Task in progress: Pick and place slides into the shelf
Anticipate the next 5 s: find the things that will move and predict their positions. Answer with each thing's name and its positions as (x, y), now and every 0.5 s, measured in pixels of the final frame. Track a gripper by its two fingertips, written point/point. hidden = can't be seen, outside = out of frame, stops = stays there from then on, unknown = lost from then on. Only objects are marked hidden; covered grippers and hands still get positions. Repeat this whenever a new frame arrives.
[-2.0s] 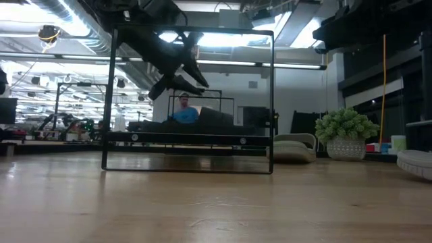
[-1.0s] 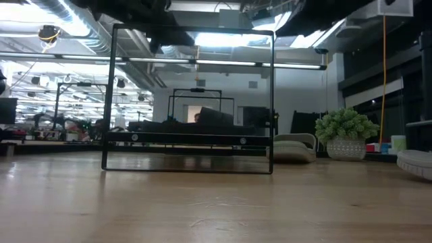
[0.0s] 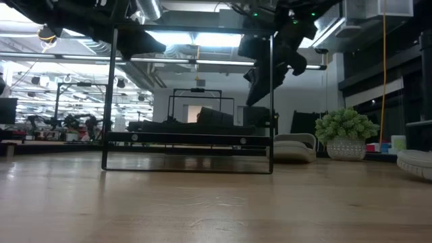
robot's right gripper: (246, 103)/(246, 103) (244, 109)/(240, 108) (244, 122)/(239, 121) (244, 123)/(238, 122) (243, 132)/(238, 130) (242, 132)/(239, 131) (235, 128)/(235, 128) (231, 121)/(231, 121) (228, 120)/(228, 120) stops

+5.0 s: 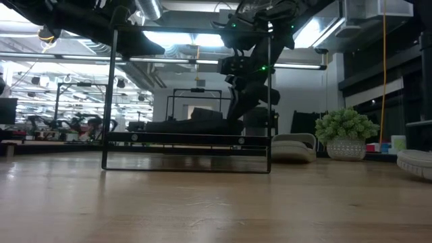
beige slide sandal: (425, 163) (425, 163) (425, 163) (425, 163) (425, 163) (425, 163) (425, 163) (425, 163) (425, 163) (424, 162) (413, 153)
robot's left gripper: (163, 52)/(163, 52) (163, 52)/(163, 52) (163, 52)/(163, 52) (163, 51)/(163, 51) (163, 42)/(163, 42) (161, 34)/(161, 34) stops
robot's right gripper: (228, 120)/(227, 119) (227, 119)/(225, 117) (233, 89)/(232, 88) (279, 67)/(278, 67) (337, 67)/(336, 68) outside outside outside outside outside outside

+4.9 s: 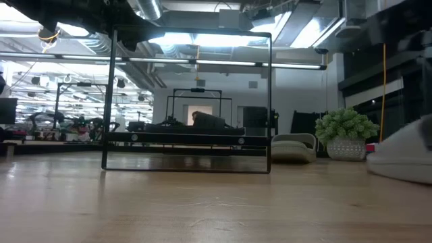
beige slide sandal: (415, 153) (402, 150) (386, 153) stops
robot's right gripper: outside (395, 130)/(395, 129) (369, 131)/(368, 129) (348, 102)/(346, 100) (286, 61)/(286, 61) (273, 69)/(274, 69) (281, 92)/(281, 92) (282, 111)/(282, 112) (282, 117)/(282, 119) (281, 119)/(284, 125) (284, 134)/(287, 140)

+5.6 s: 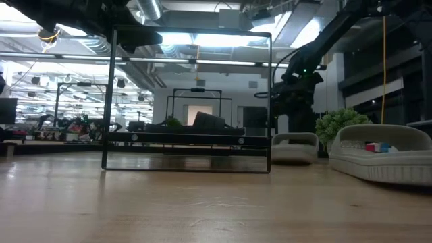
beige slide sandal: (293, 149) (292, 150) (289, 147) (286, 136) (278, 108) (262, 71) (255, 48) (238, 33) (233, 49) (221, 74) (212, 87)
robot's right gripper: (288, 133)/(290, 140) (292, 135)/(293, 136) (294, 133)/(294, 133) (284, 112)/(284, 112) (276, 83)/(276, 83) (265, 47)/(265, 47) (264, 17)/(264, 17) outside (242, 12)/(242, 12) (230, 29)/(230, 29) (230, 53)/(230, 53)

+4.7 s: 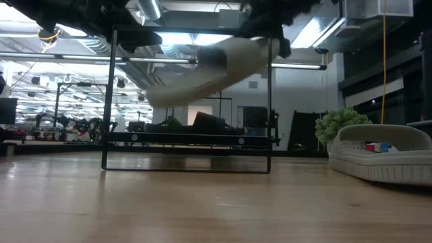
beige slide sandal: (213, 74) (211, 97) (205, 106) (199, 116) (199, 121) (200, 121) (200, 121) (201, 123) stops
black metal shoe shelf: (189, 109) (189, 109) (189, 109) (189, 109) (194, 111) (198, 112) (198, 113) (198, 113) (198, 113) (198, 113) (193, 113)
robot's right gripper: (234, 36)/(234, 36) (232, 64)/(232, 64) (228, 79)/(228, 79) (222, 97)/(222, 97) (224, 104)/(224, 104) (228, 110)/(229, 112) (222, 101)/(227, 109) (226, 96)/(231, 105) (215, 75)/(217, 81) (237, 100)/(237, 100) (252, 113)/(252, 114)

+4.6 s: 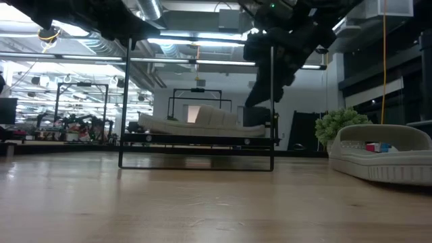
robot's right gripper: (243, 103)/(243, 103) (252, 119)/(252, 119) (250, 128)/(250, 128) (248, 127)/(248, 127) (252, 108)/(252, 108) (262, 79)/(263, 79) (291, 90)/(291, 90) (288, 73)/(288, 73) (293, 12)/(293, 12) outside (330, 31)/(330, 32)

